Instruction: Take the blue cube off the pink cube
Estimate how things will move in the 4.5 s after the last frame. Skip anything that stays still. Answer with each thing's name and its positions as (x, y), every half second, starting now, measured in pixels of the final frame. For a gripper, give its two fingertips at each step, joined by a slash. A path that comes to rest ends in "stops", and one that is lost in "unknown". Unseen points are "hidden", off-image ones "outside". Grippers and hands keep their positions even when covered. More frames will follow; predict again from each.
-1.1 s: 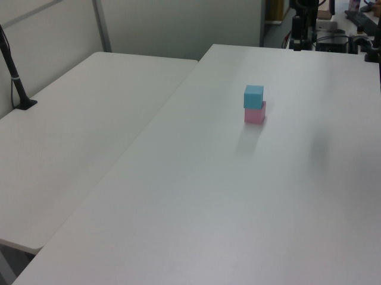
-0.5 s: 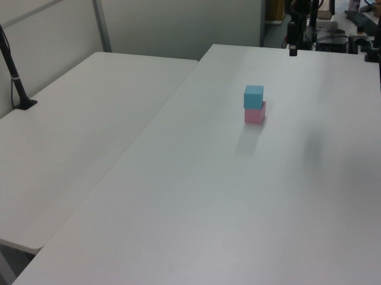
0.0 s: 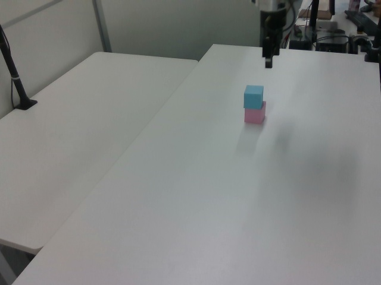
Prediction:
blue cube: (254, 97) (254, 97) (253, 97) (254, 97) (265, 82) (282, 70) (277, 79) (274, 81) stops
gripper: (277, 56)/(270, 68) (254, 81)/(247, 94) (253, 89)/(248, 100) (252, 91)/(249, 99) (263, 77)/(260, 84) (282, 63)/(280, 70) (277, 73)/(275, 80) (273, 73)/(268, 84) (273, 56)/(264, 67) (289, 35)/(280, 46)

